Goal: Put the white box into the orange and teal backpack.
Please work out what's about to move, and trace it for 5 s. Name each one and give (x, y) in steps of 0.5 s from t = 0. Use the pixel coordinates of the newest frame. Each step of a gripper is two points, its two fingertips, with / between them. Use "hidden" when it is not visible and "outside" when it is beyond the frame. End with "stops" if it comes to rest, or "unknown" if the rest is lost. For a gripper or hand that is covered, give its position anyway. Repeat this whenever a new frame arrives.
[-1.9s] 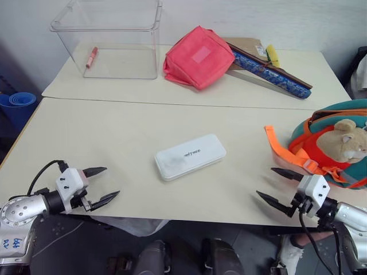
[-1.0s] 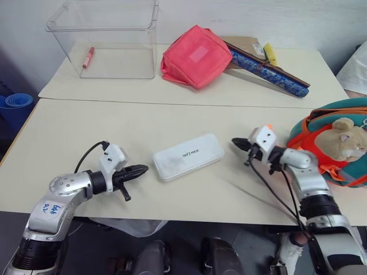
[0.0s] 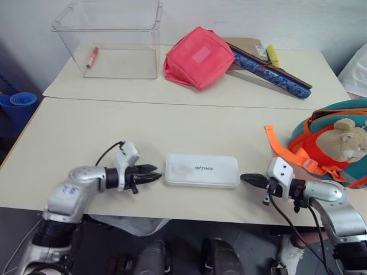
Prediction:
white box: (202, 171) (199, 171) (195, 170) (197, 175) (204, 178) (205, 174) (194, 162) (153, 148) (159, 123) (179, 119) hidden
orange and teal backpack: (341, 144) (341, 144) (341, 144) (341, 144) (341, 144) (337, 141) (329, 133) (270, 154) (262, 157) (266, 155) (267, 153)
plush hamster keychain: (343, 142) (343, 142) (343, 142) (343, 142) (343, 142) (331, 133) (303, 109) (227, 150) (220, 160) (224, 162) (219, 162)
left gripper: (158, 168)/(162, 175) (172, 163)/(171, 171) (190, 162)/(185, 169) (187, 176)/(184, 177) (190, 184)/(187, 180) (190, 180)/(186, 176) (181, 170)/(178, 165) (144, 155)/(141, 151) (146, 136)/(143, 131) (173, 131)/(168, 131) (201, 124)/(195, 140)
right gripper: (240, 176)/(240, 178) (236, 172)/(236, 174) (231, 168)/(232, 170) (281, 186)/(267, 196) (340, 189)/(330, 197) (338, 168)/(332, 171) (290, 150)/(283, 153) (248, 196)/(241, 203) (248, 199)/(241, 206) (251, 194)/(244, 200) (247, 190)/(240, 195)

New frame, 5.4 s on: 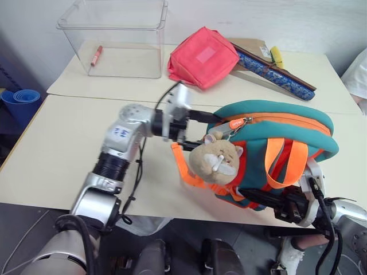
orange and teal backpack: (268, 151) (269, 149) (269, 149) (268, 149) (264, 149) (252, 149) (252, 146) (262, 139) stops
plush hamster keychain: (215, 161) (219, 158) (221, 158) (216, 153) (203, 143) (176, 126) (176, 130) (190, 123) (191, 123) (188, 127) (188, 129)
left gripper: (224, 119)/(217, 147) (206, 127)/(204, 159) (208, 142)/(202, 180) (203, 142)/(200, 171) (192, 133)/(194, 144) (165, 119)/(168, 128) (167, 125)/(169, 132) (181, 120)/(185, 125) (169, 128)/(175, 139) (151, 140)/(157, 158) (130, 156)/(137, 181)
right gripper: (244, 186)/(237, 190) (242, 182)/(236, 186) (240, 180)/(234, 183) (237, 179)/(231, 182) (232, 179)/(227, 182) (233, 180)/(227, 183) (243, 177)/(237, 180) (250, 168)/(244, 170) (263, 167)/(254, 176) (278, 168)/(265, 186) (303, 177)/(288, 201)

